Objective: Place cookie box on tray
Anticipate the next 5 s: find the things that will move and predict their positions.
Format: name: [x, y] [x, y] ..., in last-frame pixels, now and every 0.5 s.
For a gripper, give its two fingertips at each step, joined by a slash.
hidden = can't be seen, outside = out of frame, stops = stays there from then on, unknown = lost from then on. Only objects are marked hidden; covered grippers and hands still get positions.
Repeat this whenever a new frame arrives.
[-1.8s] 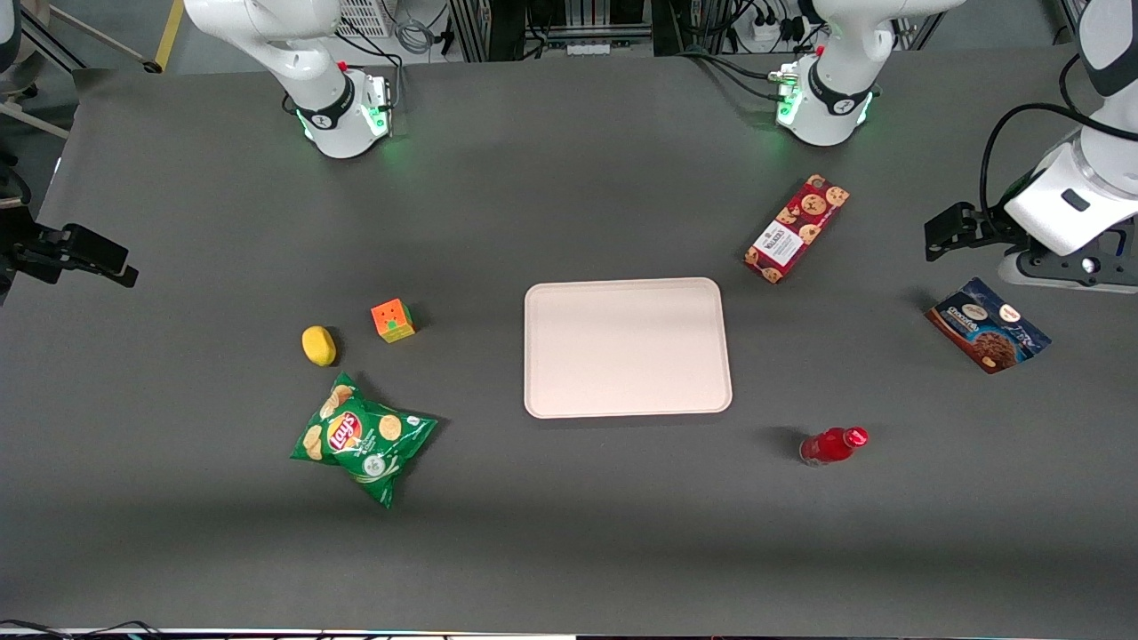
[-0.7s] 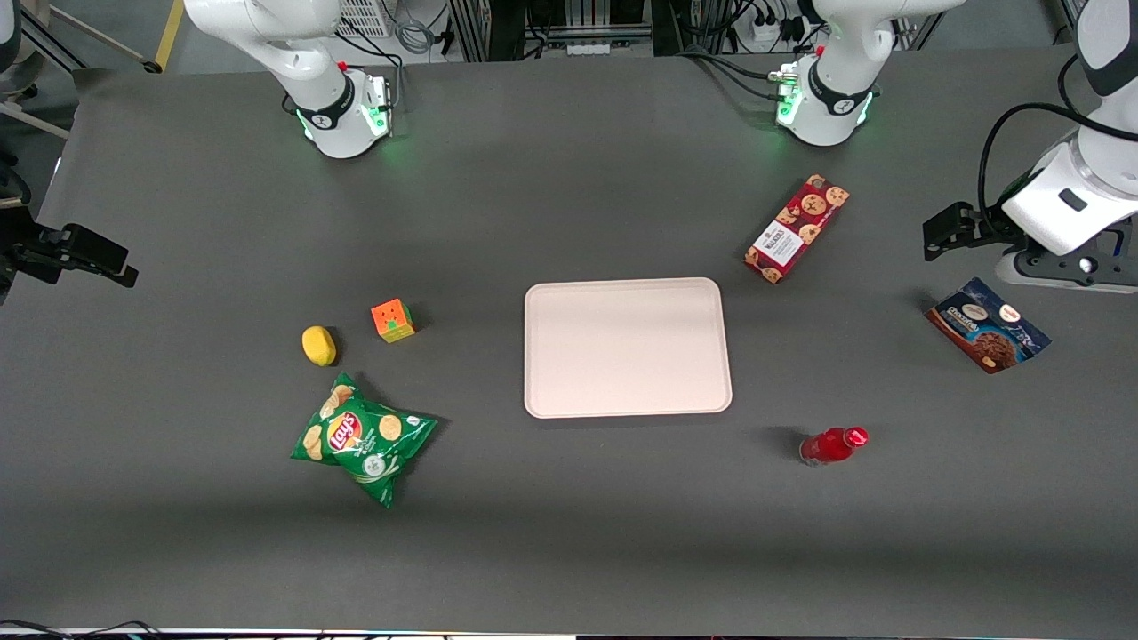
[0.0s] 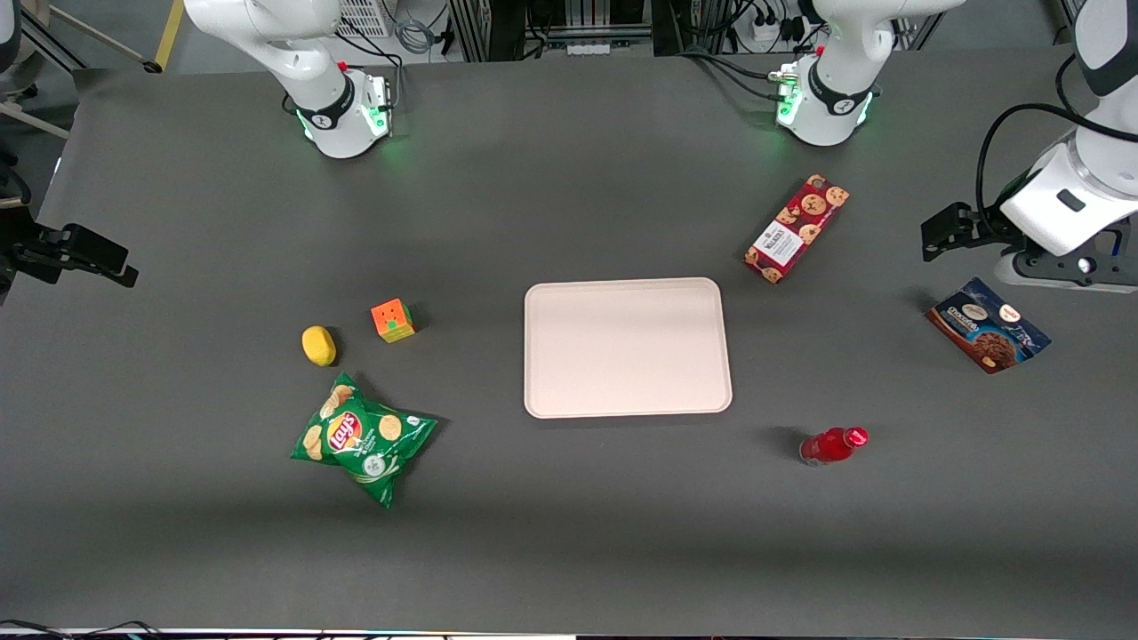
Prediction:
blue cookie box: [987, 325] [987, 325] [987, 325] [987, 325] [987, 325] [987, 325] [987, 325] [987, 325] [992, 331] [1083, 297] [1127, 255]
right gripper: [925, 254]/[923, 228] [965, 265]/[965, 242] [1097, 253]/[1106, 230] [1091, 262]/[1108, 257] [1057, 283]/[1077, 290] [998, 309]/[1014, 318] [971, 318]/[985, 326] [967, 322]/[980, 331] [978, 323]/[988, 331] [1077, 287]/[1090, 295] outside

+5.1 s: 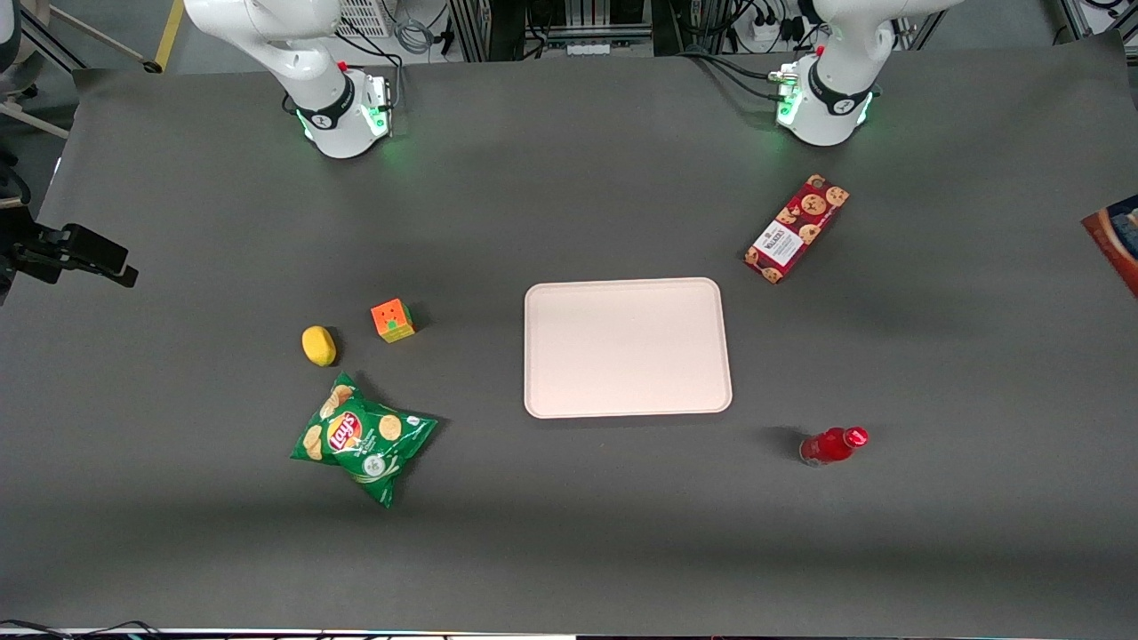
blue cookie box: [1131, 247] [1011, 249] [820, 245] [708, 316] [691, 328] stops
right gripper: outside [992, 235]/[996, 224] [804, 235]/[815, 224] [695, 309]/[721, 308] [678, 329]/[706, 329] [674, 338]/[702, 338] [673, 340]/[705, 340] [667, 337]/[712, 337] [667, 330]/[716, 330] [710, 278]/[744, 270] [887, 286]/[884, 263]

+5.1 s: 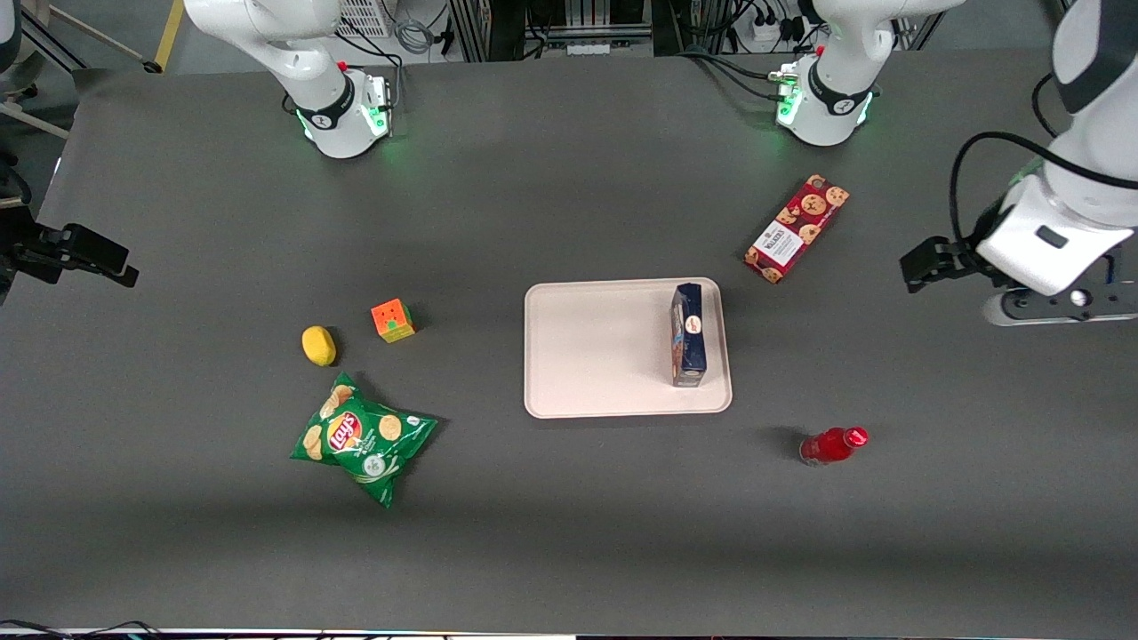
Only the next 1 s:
right gripper: [909, 288]/[902, 263] [936, 285]/[934, 262] [940, 279]/[938, 256]

